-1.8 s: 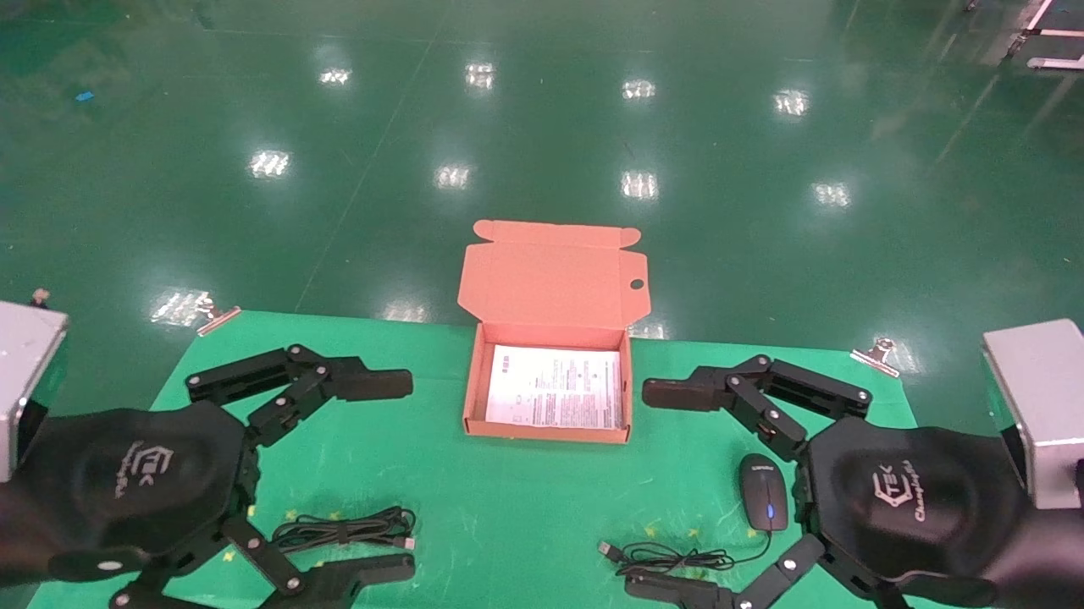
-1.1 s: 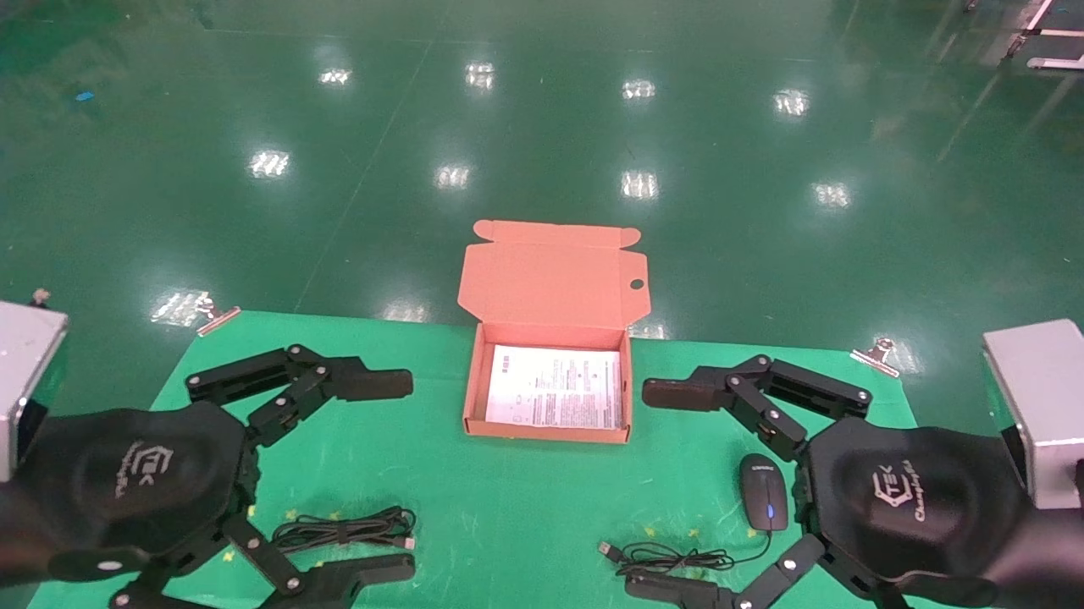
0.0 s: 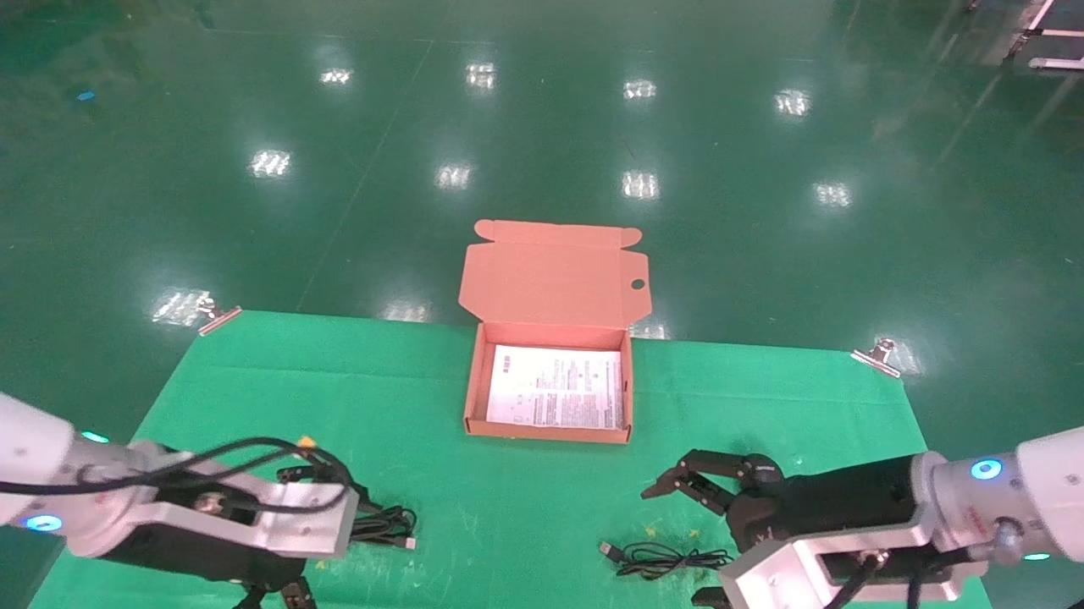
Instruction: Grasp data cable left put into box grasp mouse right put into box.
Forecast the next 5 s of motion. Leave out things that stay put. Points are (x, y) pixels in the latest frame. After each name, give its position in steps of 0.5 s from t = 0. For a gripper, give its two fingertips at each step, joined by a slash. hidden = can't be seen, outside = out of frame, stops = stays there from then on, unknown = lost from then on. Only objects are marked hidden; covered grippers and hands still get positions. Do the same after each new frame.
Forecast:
coiled black data cable: (344, 529) (344, 529) (344, 529) (344, 529) (344, 529) (344, 529) (344, 528) (344, 524) (362, 425) (385, 304) (403, 204)
black wired mouse: (764, 492) (764, 492) (764, 492) (764, 492) (764, 492) (764, 492) (764, 492) (764, 492) (708, 413) (637, 314) (574, 237)
robot's left gripper: outside/(358, 531) (322, 589)/(344, 514) (326, 585)/(343, 512) (336, 582)/(341, 514) (343, 569)/(341, 506) (344, 565)/(343, 512) (346, 557)/(346, 520) (347, 544)/(347, 530) (335, 448)/(335, 441) (375, 298)/(374, 291) (398, 228)/(397, 221)
robot's right gripper: (714, 583)/(674, 509) (743, 572)/(704, 507) (738, 587)/(704, 520) (716, 607)/(694, 536) (703, 578)/(690, 513) (701, 574)/(689, 519) (697, 568)/(689, 528) (695, 552)/(692, 538) (710, 403)/(710, 399) (630, 221)/(631, 217) (566, 143)/(567, 138)

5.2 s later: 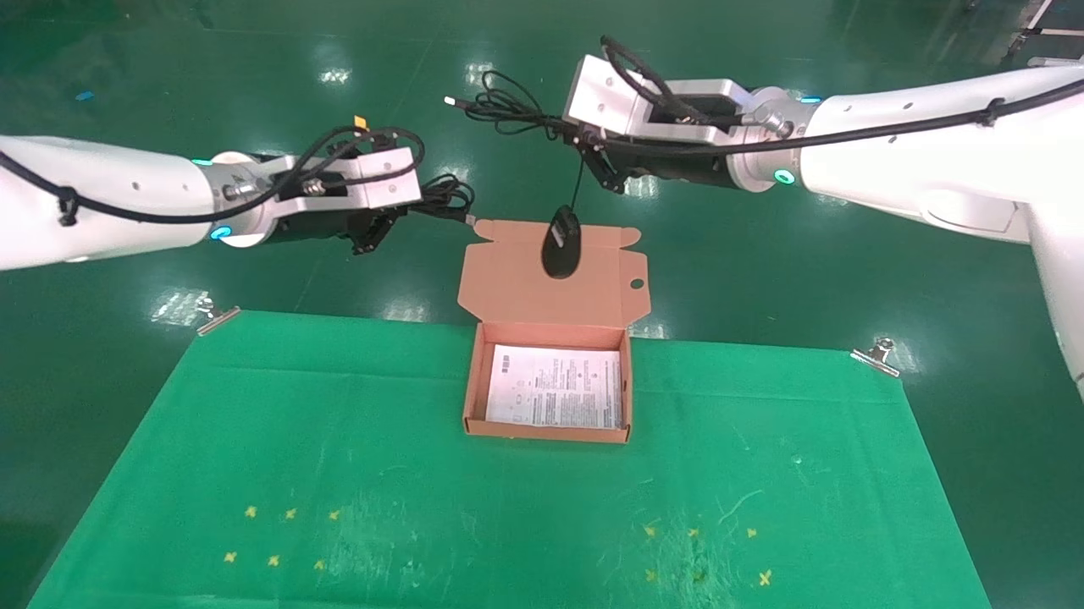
coiled black data cable: (403, 198) (378, 261) (318, 296) (320, 297) (320, 298) (320, 298) (366, 313) (467, 330) (523, 352) (537, 368) (544, 381)
black wired mouse: (561, 242) (574, 286) (552, 335) (518, 375) (515, 403) (525, 404) (542, 408) stops
robot's left gripper: (401, 216)/(399, 209) (385, 255)/(384, 248) (334, 300)/(333, 293) (314, 311)/(313, 304) (314, 311)/(312, 304) (314, 311)/(312, 305) (358, 323)/(357, 316) (441, 330)/(440, 324) (503, 347)/(502, 341) (537, 362)/(536, 356) (525, 336)/(522, 320)
robot's right gripper: (558, 134)/(560, 130) (552, 175)/(553, 171) (525, 248)/(526, 244) (494, 302)/(494, 299) (506, 333)/(508, 330) (542, 346)/(543, 342) (558, 342)/(562, 332) (622, 329)/(633, 303) (678, 324)/(700, 279) (703, 320)/(732, 262) (707, 302)/(736, 240)

